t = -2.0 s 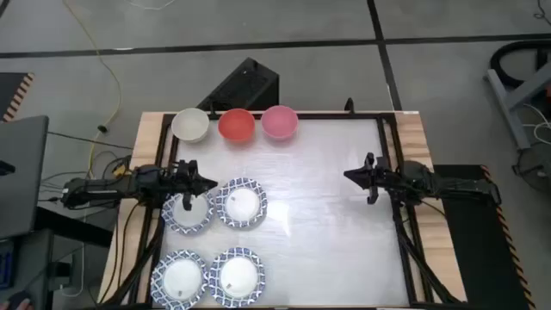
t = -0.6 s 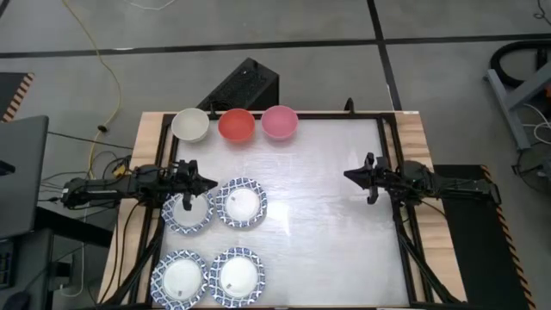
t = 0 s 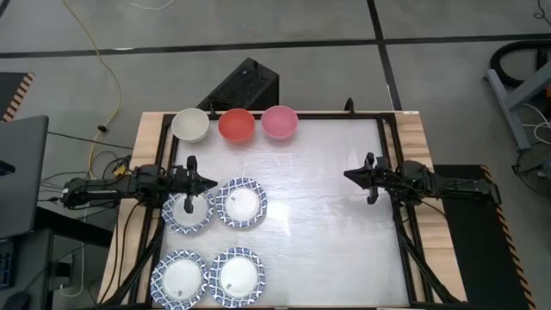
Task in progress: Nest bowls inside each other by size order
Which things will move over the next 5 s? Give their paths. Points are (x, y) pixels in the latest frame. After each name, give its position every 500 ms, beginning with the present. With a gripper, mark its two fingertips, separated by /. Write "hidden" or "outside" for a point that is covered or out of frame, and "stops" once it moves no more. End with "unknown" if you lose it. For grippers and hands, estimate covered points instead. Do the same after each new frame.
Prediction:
robot's left gripper: (218, 185)/(218, 185) (218, 185)/(218, 185) (217, 174)/(217, 174) (202, 152)/(202, 152) (213, 130)/(213, 130) (230, 146)/(230, 146) (232, 179)/(230, 183) (208, 226)/(206, 231) (190, 250)/(187, 258) stops
robot's right gripper: (343, 174)/(343, 173) (343, 174)/(343, 173) (343, 174)/(343, 173) (343, 174)/(343, 173) (343, 173)/(343, 172) (353, 162)/(352, 161) (359, 148)/(358, 145) (330, 162)/(330, 154) (321, 168)/(322, 160) stops

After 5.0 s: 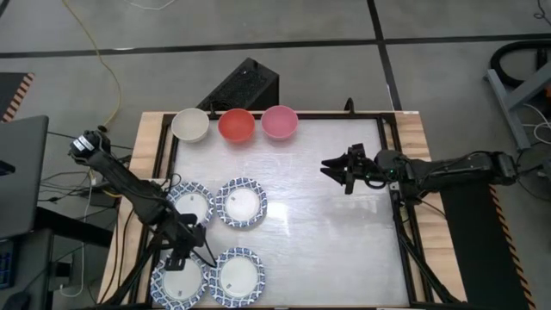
blue patterned paper plate: (180, 280) (180, 280) (179, 281) (179, 282) (178, 285) (178, 285) (184, 282) (211, 266) (240, 236) (253, 209) (264, 196)
robot's left gripper: (192, 251)/(190, 259) (192, 253)/(190, 261) (190, 255)/(189, 258) (188, 259)/(188, 259) (187, 262)/(187, 262) (185, 263)/(185, 263) (188, 260)/(188, 260) (210, 242)/(210, 242) (231, 211)/(232, 211) (238, 189)/(238, 189) (249, 179)/(249, 179)
robot's right gripper: (320, 168)/(321, 161) (320, 168)/(321, 161) (320, 168)/(321, 161) (320, 168)/(321, 161) (320, 168)/(321, 161) (320, 168)/(321, 161) (320, 168)/(322, 161) (320, 166)/(322, 160) (321, 162)/(323, 156) (312, 165)/(315, 161) (305, 159)/(307, 155)

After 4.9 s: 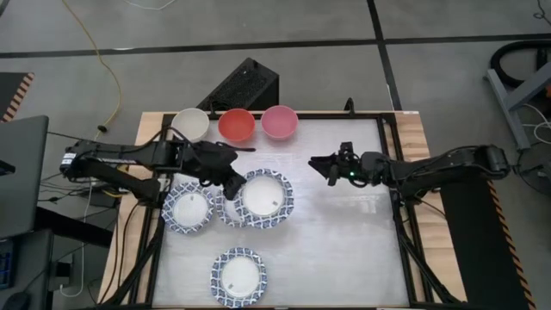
blue patterned paper plate: (263, 199) (267, 186) (266, 178) (263, 173) (261, 169) (261, 166) (261, 165) (263, 163) (268, 158) stops
robot's left gripper: (247, 180)/(247, 180) (249, 171)/(250, 171) (248, 162)/(248, 162) (244, 158)/(244, 158) (240, 154)/(240, 154) (239, 151)/(239, 152) (240, 150)/(240, 150) (242, 148)/(242, 148) (245, 144)/(245, 144) stops
robot's right gripper: (307, 160)/(310, 157) (303, 162)/(308, 157) (298, 164)/(303, 158) (295, 170)/(300, 165) (294, 166)/(299, 160) (291, 160)/(296, 154) (289, 159)/(295, 151) (289, 159)/(295, 151) (288, 159)/(294, 151) (285, 159)/(288, 155) (287, 157)/(287, 157)

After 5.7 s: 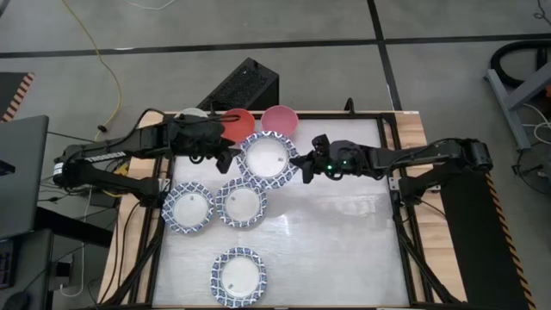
blue patterned paper plate: (268, 160) (256, 171) (245, 182) (240, 188) (239, 192) (239, 196) (240, 198) stops
robot's left gripper: (235, 143)/(241, 150) (217, 132)/(222, 138) (202, 125)/(207, 131) (200, 126)/(205, 132) stops
robot's right gripper: (289, 161)/(289, 161) (288, 165)/(288, 165) (268, 176)/(268, 176) (256, 185)/(256, 185) (256, 191)/(256, 191) (255, 188)/(255, 188) (257, 190)/(257, 190) (259, 191)/(259, 191) (258, 191)/(260, 190) (254, 189)/(260, 185) (251, 181)/(256, 175)

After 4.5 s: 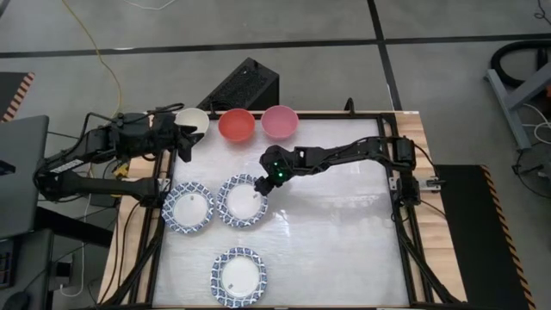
robot's left gripper: (198, 128)/(204, 133) (198, 128)/(204, 134) (198, 132)/(203, 138) (200, 136)/(204, 144) (204, 137)/(208, 145) (210, 143)/(210, 153) (207, 144)/(207, 155) (217, 154)/(217, 164) (223, 167)/(224, 176) (224, 180)/(225, 184) (228, 195)/(228, 195)
robot's right gripper: (254, 189)/(260, 185) (251, 181)/(256, 175) (257, 170)/(258, 166) (267, 181)/(268, 181) (259, 192)/(259, 192) (254, 193)/(254, 193) (259, 197)/(259, 197) (264, 197)/(264, 197) stops

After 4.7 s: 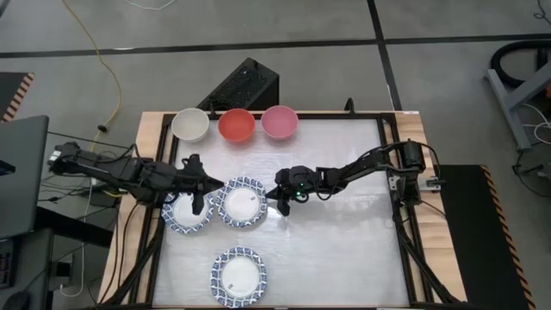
robot's left gripper: (224, 185)/(224, 185) (231, 201)/(231, 201) (233, 215)/(233, 215) (231, 219)/(231, 219) (230, 218)/(230, 218) (228, 217)/(228, 217) (228, 216)/(228, 216) (230, 216)/(230, 216) (236, 211)/(236, 211) (227, 177)/(227, 177) (170, 143)/(170, 143)
robot's right gripper: (264, 196)/(264, 196) (264, 196)/(264, 196) (264, 197)/(264, 196) (264, 197)/(264, 196) (262, 196)/(262, 195) (263, 197)/(263, 197) (265, 198)/(265, 198) (263, 197)/(263, 196) (254, 191)/(254, 191) (252, 165)/(252, 165) (261, 152)/(261, 151)

